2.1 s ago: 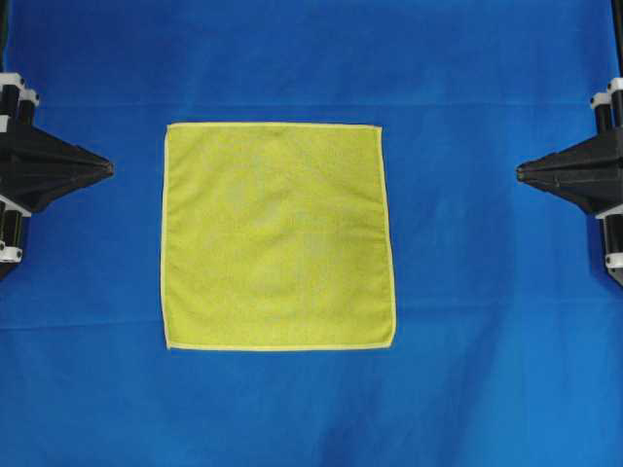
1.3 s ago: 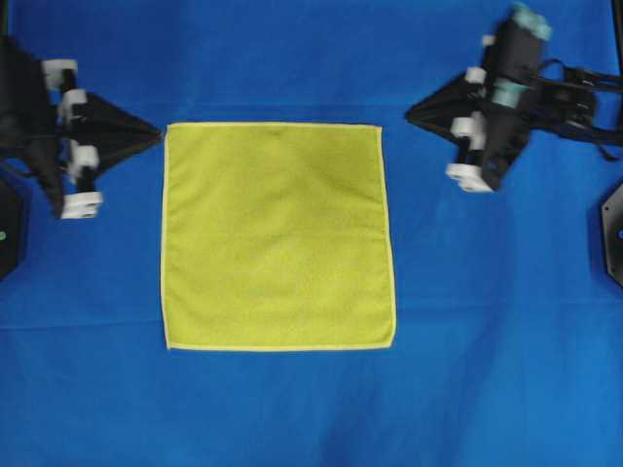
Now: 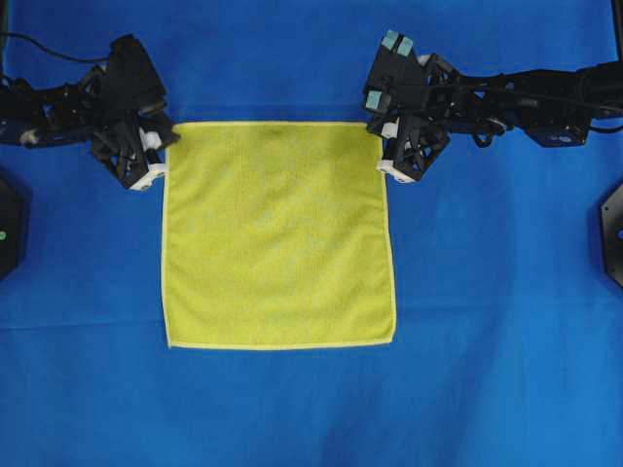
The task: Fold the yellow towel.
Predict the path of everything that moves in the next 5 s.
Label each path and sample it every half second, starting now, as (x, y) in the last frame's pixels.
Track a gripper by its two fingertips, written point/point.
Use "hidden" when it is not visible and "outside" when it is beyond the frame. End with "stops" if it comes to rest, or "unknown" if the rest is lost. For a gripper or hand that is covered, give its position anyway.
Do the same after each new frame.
yellow towel: (277, 236) (278, 233) (279, 229) (281, 263) (280, 283) (280, 284) (280, 285) (280, 285) (280, 284) (280, 281) (286, 267)
robot's left gripper: (172, 127)/(179, 141) (177, 126)/(180, 134) (175, 135)/(178, 143) (177, 239)/(178, 248) (176, 326)/(175, 335) (176, 326)/(174, 336) (183, 300)/(174, 354) (177, 221)/(178, 269) (175, 209)/(180, 254) (176, 226)/(178, 244) (174, 233)/(175, 242)
robot's right gripper: (369, 136)/(375, 119) (369, 127)/(375, 110) (371, 119)/(378, 102) (371, 216)/(374, 198) (383, 302)/(384, 282) (383, 314)/(384, 294) (388, 338)/(389, 278) (373, 260)/(386, 207) (373, 242)/(388, 193) (376, 239)/(384, 212) (378, 236)/(383, 219)

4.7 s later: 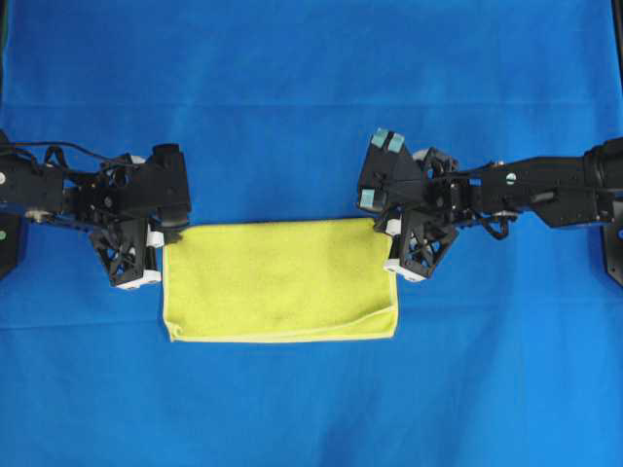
yellow towel: (280, 280) (290, 256) (300, 232) (326, 197) (344, 175) (396, 181) (457, 195) (398, 199) (373, 200) (359, 200) (353, 202)
robot's left gripper: (175, 232)/(176, 241) (176, 232)/(177, 241) (167, 226)/(167, 236) (228, 254)/(227, 265) (332, 285)/(330, 297) (395, 295)/(393, 307) (477, 313)/(475, 324) (366, 298)/(365, 308) (336, 296)/(334, 306) (329, 276)/(319, 338) (287, 264)/(274, 331)
robot's right gripper: (378, 236)/(383, 219) (387, 229)/(392, 211) (399, 212)/(404, 192) (402, 119)/(411, 102) (363, 47)/(375, 31) (396, 49)/(408, 33) (458, 75)/(469, 59) (368, 80)/(378, 65) (334, 90)/(343, 74) (322, 108)/(346, 62) (333, 100)/(360, 47)

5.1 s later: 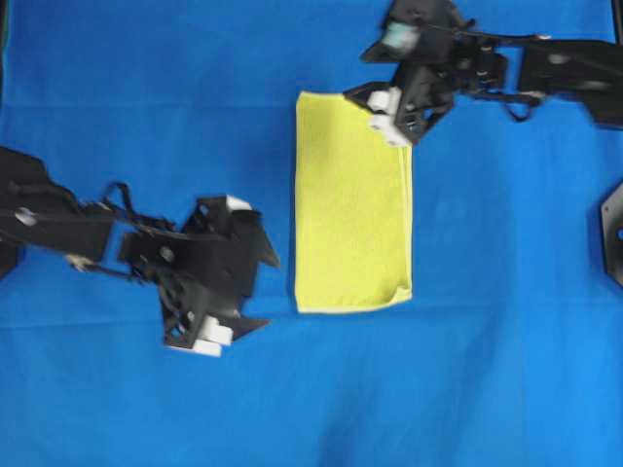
yellow towel: (352, 202) (352, 202) (352, 202) (352, 202) (352, 202) (352, 202) (353, 199) (349, 189) (349, 191) (349, 194) (347, 222)
robot's left gripper: (279, 261)/(265, 329) (229, 176)/(221, 253) (194, 144)/(191, 221) (246, 100)/(256, 169) (291, 69)/(312, 121) (301, 71)/(322, 112) (319, 97)/(323, 104) (315, 79)/(318, 87) (318, 68)/(321, 77) (321, 113)/(323, 123) (311, 218)/(311, 228)
robot's right gripper: (343, 103)/(371, 48) (449, 128)/(467, 62) (475, 147)/(490, 84) (442, 118)/(468, 66) (388, 125)/(417, 80) (390, 117)/(420, 78) (398, 112)/(407, 99) (398, 99)/(408, 86) (402, 81)/(412, 68) (410, 129)/(418, 114) (401, 221)/(406, 204)

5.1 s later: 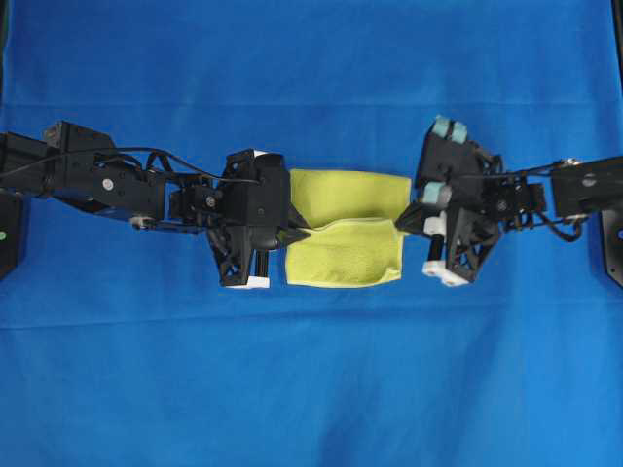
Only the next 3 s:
robot's left gripper: (308, 227)/(308, 237) (314, 246)/(313, 256) (314, 244)/(309, 282) (277, 238)/(269, 282) (178, 192)/(170, 242) (105, 176)/(99, 224) (99, 178)/(94, 224)
robot's right gripper: (398, 234)/(403, 217) (392, 257)/(395, 239) (384, 303)/(390, 246) (411, 298)/(412, 236) (489, 236)/(488, 169) (527, 231)/(523, 169) (527, 235)/(522, 173)

